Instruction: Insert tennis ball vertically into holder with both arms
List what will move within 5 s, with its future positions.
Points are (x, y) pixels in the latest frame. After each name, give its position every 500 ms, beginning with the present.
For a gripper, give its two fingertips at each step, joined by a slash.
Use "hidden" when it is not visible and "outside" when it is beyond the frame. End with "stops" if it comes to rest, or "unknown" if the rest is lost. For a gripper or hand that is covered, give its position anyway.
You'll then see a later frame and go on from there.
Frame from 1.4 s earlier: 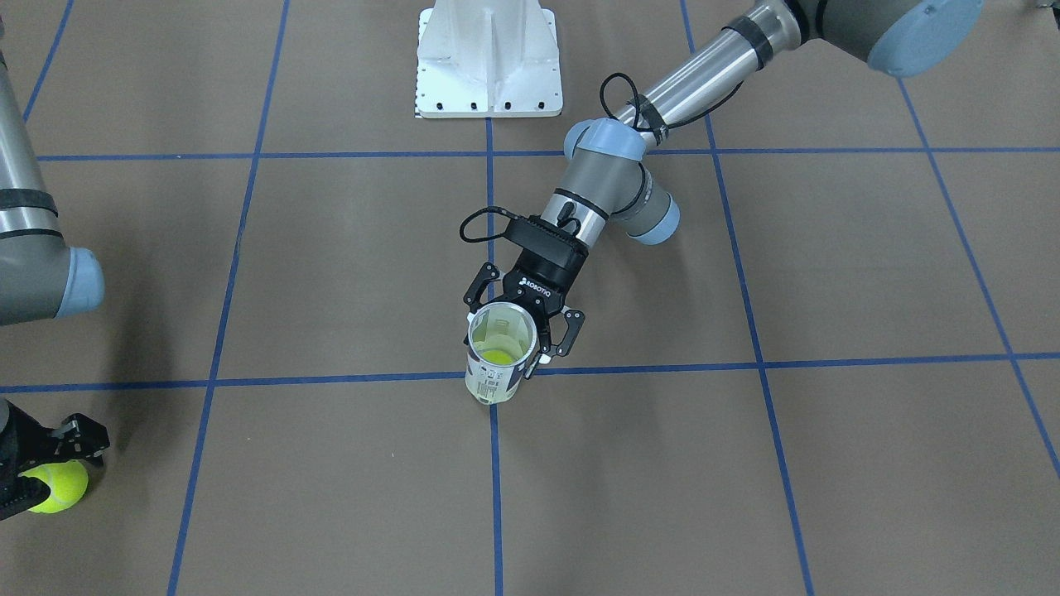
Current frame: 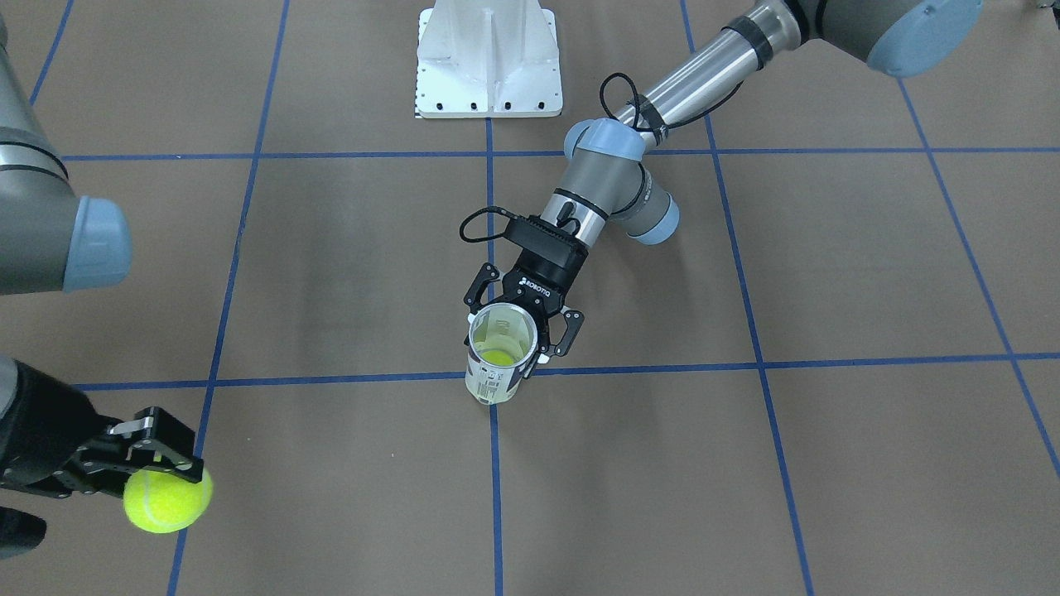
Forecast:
yellow tennis ball: (167, 495) (288, 438) (409, 382) (516, 331) (504, 333) (496, 337) (495, 345) (494, 352) stops
robot's left gripper: (522, 377)/(470, 346) (521, 377)/(470, 347) (521, 377)/(469, 347) (519, 376)/(468, 346) (519, 376)/(468, 346) (519, 376)/(468, 346) (519, 376)/(468, 346) (525, 375)/(468, 342) (522, 365)/(465, 332) (554, 345)/(498, 312) (609, 310)/(557, 277)
robot's right gripper: (190, 475)/(132, 492) (408, 403)/(350, 415) (531, 336)/(473, 349) (540, 319)/(485, 329) (520, 318)/(467, 329) (536, 296)/(461, 310) (535, 289)/(458, 304) (533, 286)/(456, 302) (532, 284)/(456, 301) (509, 256)/(427, 275) (363, 241)/(274, 262)

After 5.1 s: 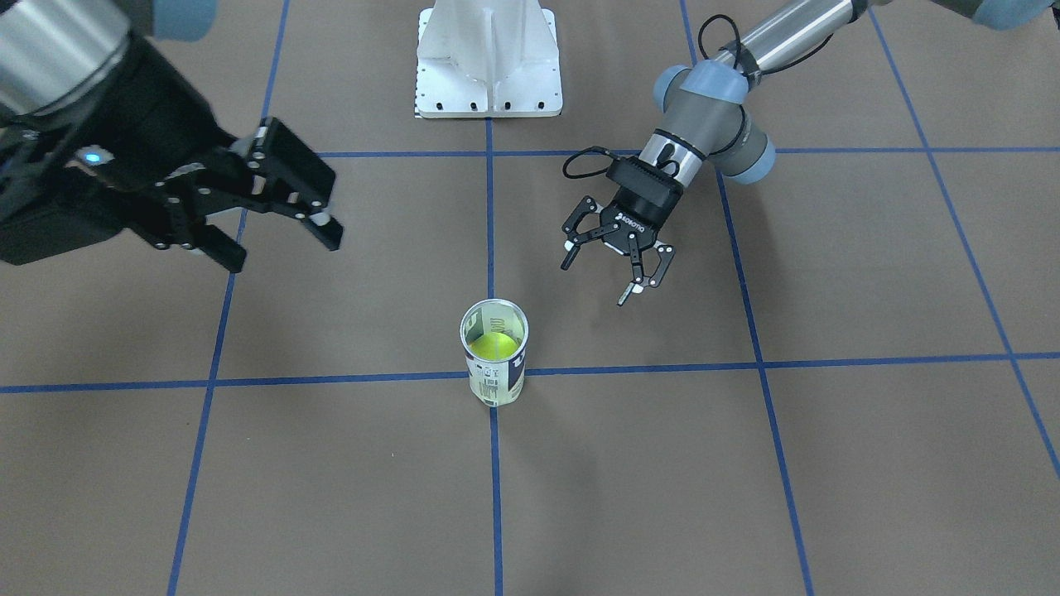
robot's left gripper: (620, 304)/(568, 270) (709, 311)/(649, 278) (845, 335)/(771, 309) (892, 322)/(819, 300) (920, 313)/(843, 294) outside/(996, 278) outside outside stops
robot's right gripper: (329, 246)/(240, 267) (81, 315)/outside outside outside outside outside outside outside outside outside outside

